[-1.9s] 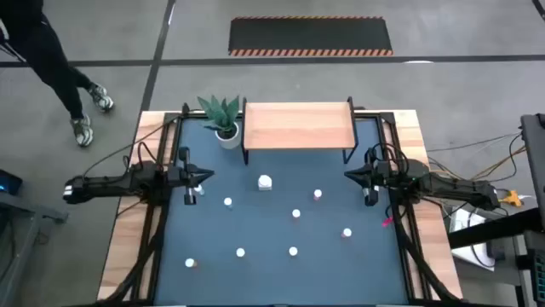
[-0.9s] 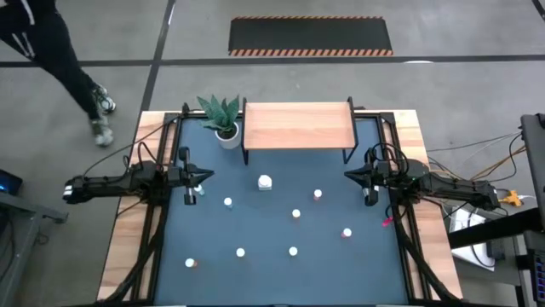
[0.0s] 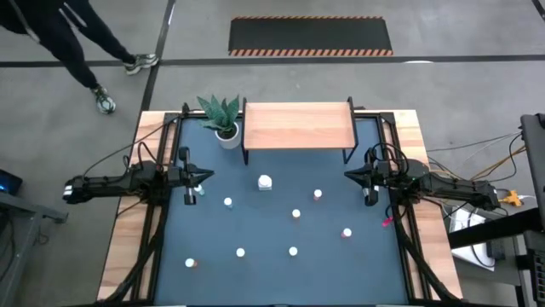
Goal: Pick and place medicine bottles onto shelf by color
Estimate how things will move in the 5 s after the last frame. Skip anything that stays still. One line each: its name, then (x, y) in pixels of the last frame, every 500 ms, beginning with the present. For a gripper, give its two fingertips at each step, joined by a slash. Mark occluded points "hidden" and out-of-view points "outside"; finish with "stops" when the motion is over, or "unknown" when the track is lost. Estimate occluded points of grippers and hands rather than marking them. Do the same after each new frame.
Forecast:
robot's left gripper: (216, 174)/(216, 174) (216, 174)/(216, 174) (216, 174)/(216, 174) (209, 167)/(209, 168) (201, 160)/(201, 161) (186, 153)/(186, 153) (186, 153)/(186, 153) (187, 152)/(187, 152) (185, 151)/(185, 151) stops
robot's right gripper: (341, 176)/(341, 176) (341, 176)/(341, 176) (342, 173)/(342, 173) (344, 169)/(344, 169) (347, 161)/(347, 161) (335, 155)/(335, 155) (311, 156)/(311, 153) (302, 182)/(301, 170) (294, 210)/(292, 198) (297, 220)/(297, 209) (294, 220)/(294, 209)

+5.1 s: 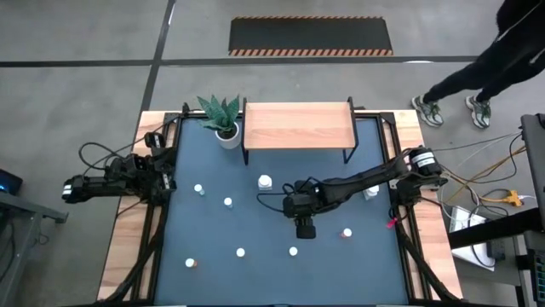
orange bottle with white cap: hidden hidden hidden (285, 191) (284, 172) (282, 149) (281, 130) (283, 131) (285, 132) (286, 134) (286, 137)
robot's right gripper: (294, 220)/(294, 209) (295, 219)/(294, 210) (294, 215)/(294, 209) (288, 200)/(288, 193) (277, 154)/(278, 148) (284, 139)/(286, 133) (284, 138)/(286, 133) (283, 135)/(285, 130) (281, 134)/(285, 125) (296, 133)/(298, 125) (290, 137)/(291, 137)

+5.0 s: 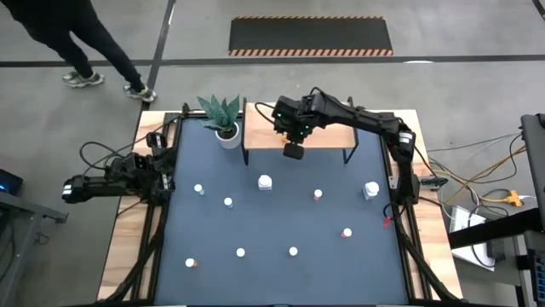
orange bottle with white cap: (286, 137) (281, 138) (275, 136) (261, 132) (257, 131) (256, 133) (257, 132) (258, 130) (277, 168) (291, 176) (292, 175)
robot's left gripper: (182, 150)/(182, 150) (182, 150)/(182, 150) (182, 150)/(182, 150) (183, 150)/(183, 150) (183, 150)/(183, 150) (183, 150)/(183, 150) (183, 150)/(183, 150) (183, 150)/(183, 150) (184, 152)/(184, 152) (198, 152)/(198, 152) (257, 165)/(257, 167)
robot's right gripper: (290, 137)/(291, 137) (290, 138)/(290, 138) (283, 136)/(283, 136) (277, 137)/(277, 137) (269, 132)/(269, 131) (256, 136)/(259, 125) (257, 136)/(259, 127) (261, 130)/(262, 126) (278, 171)/(278, 167) (290, 179)/(290, 173) (291, 177)/(291, 172)

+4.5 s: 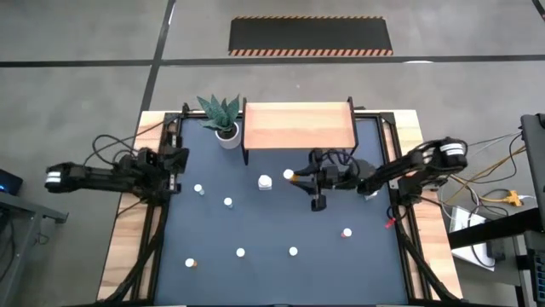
orange bottle with white cap: (291, 176) (292, 175) (292, 174) (292, 174) (292, 174) (292, 176) (292, 175) (292, 175) (293, 176) (286, 170) (279, 164)
robot's left gripper: (198, 152)/(198, 152) (257, 165)/(257, 167) (279, 159)/(280, 172) (288, 164)/(288, 179) (293, 168)/(293, 181) (292, 171)/(292, 177) (292, 170)/(292, 182) (293, 170)/(293, 182) (293, 174)/(293, 178) (291, 175)/(291, 179) (282, 172)/(283, 176)

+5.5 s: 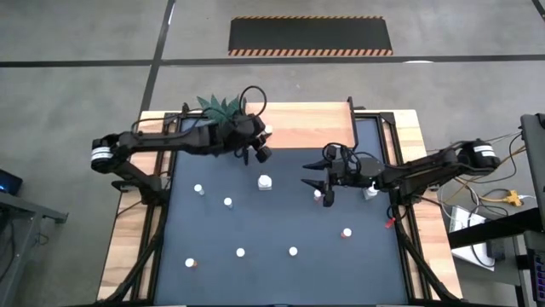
robot's left gripper: (268, 129)/(270, 132) (265, 128)/(268, 131) (265, 131)/(268, 134) (258, 132)/(265, 140) (255, 133)/(260, 143) (252, 139)/(255, 146) (243, 138)/(245, 144) (243, 138)/(245, 145) (243, 138)/(245, 145) (245, 141)/(247, 147) (258, 167)/(259, 174)
robot's right gripper: (301, 178)/(302, 167) (302, 179)/(303, 167) (302, 179)/(303, 167) (302, 179)/(303, 168) (300, 175)/(301, 166) (275, 147)/(275, 147) (259, 127)/(259, 127) (259, 129)/(259, 129) (259, 129)/(259, 129) (263, 129)/(263, 129) (287, 187)/(287, 187)

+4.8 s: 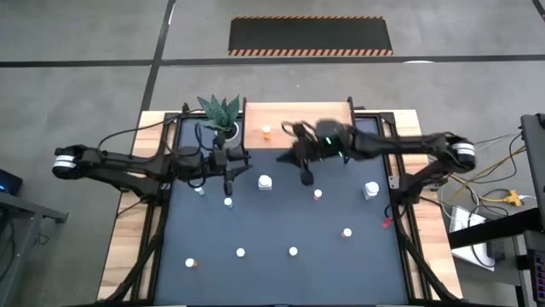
large white square bottle: (265, 182) (265, 182) (265, 182) (265, 182) (265, 182) (265, 183) (272, 187) (286, 174) (294, 153) (294, 144) (294, 135)
robot's left gripper: (252, 159)/(253, 166) (265, 172)/(266, 178) (268, 183)/(269, 191) (264, 176)/(267, 189) (265, 173)/(269, 189) (266, 175)/(269, 190) (269, 181)/(271, 190) (291, 175)/(291, 184) (295, 135)/(295, 144) (298, 131)/(299, 140) (296, 127)/(298, 137)
robot's right gripper: (277, 160)/(277, 160) (298, 207)/(298, 207) (302, 204)/(302, 204) (299, 202)/(299, 193) (300, 204)/(299, 191) (300, 204)/(300, 191) (302, 204)/(301, 191) (313, 207)/(311, 194) stops

